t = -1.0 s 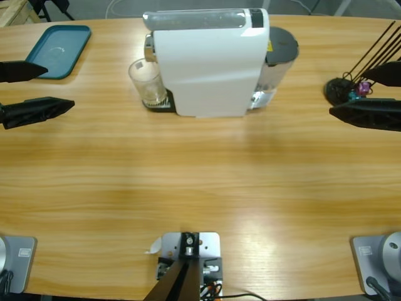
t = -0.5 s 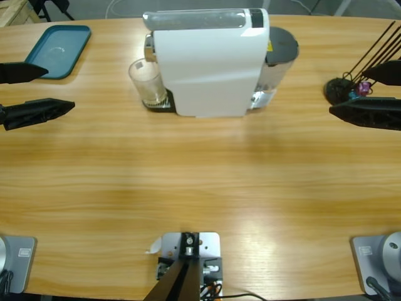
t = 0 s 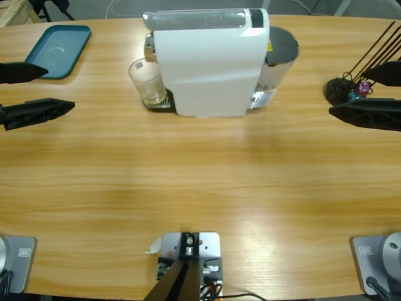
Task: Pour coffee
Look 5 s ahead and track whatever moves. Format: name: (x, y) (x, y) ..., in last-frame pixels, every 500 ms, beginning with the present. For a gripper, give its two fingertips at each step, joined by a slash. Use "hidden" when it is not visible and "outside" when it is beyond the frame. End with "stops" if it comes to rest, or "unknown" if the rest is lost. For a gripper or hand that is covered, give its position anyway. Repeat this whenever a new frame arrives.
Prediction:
clear glass cup: (148, 82) (148, 82) (148, 82) (148, 82) (148, 82) (148, 82) (148, 82) (148, 82) (147, 81) (133, 73) (70, 36)
robot's left gripper: (29, 74)/(53, 110) (25, 74)/(46, 117) (32, 57)/(52, 108) (98, 40)/(112, 77) (128, 40)/(139, 75) (138, 51)/(147, 83) (140, 52)/(149, 84) (138, 57)/(148, 88) (143, 71)/(143, 73) (138, 70)/(138, 70) (61, 27)/(61, 27)
robot's right gripper: (355, 111)/(383, 76) (357, 108)/(385, 72) (348, 118)/(373, 81) (343, 124)/(368, 87) (337, 137)/(361, 101) (324, 139)/(350, 105) (321, 137)/(347, 103) (321, 138)/(347, 104) (322, 133)/(348, 101) (325, 132)/(351, 99) (335, 136)/(360, 100)

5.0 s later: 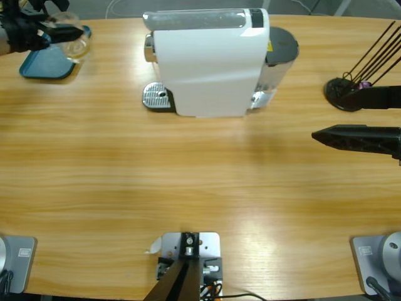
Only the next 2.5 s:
clear glass cup: (70, 36) (38, 29) (44, 44) stops
robot's left gripper: (61, 27)/(61, 27) (27, 20)/(27, 20) (35, 35)/(35, 35) (22, 36)/(50, 38) (3, 26)/(33, 28) (0, 53)/(27, 67)
robot's right gripper: (335, 136)/(360, 100) (326, 132)/(352, 98) (308, 113)/(336, 83) (301, 115)/(329, 85) (348, 129)/(372, 91) (370, 119)/(400, 82)

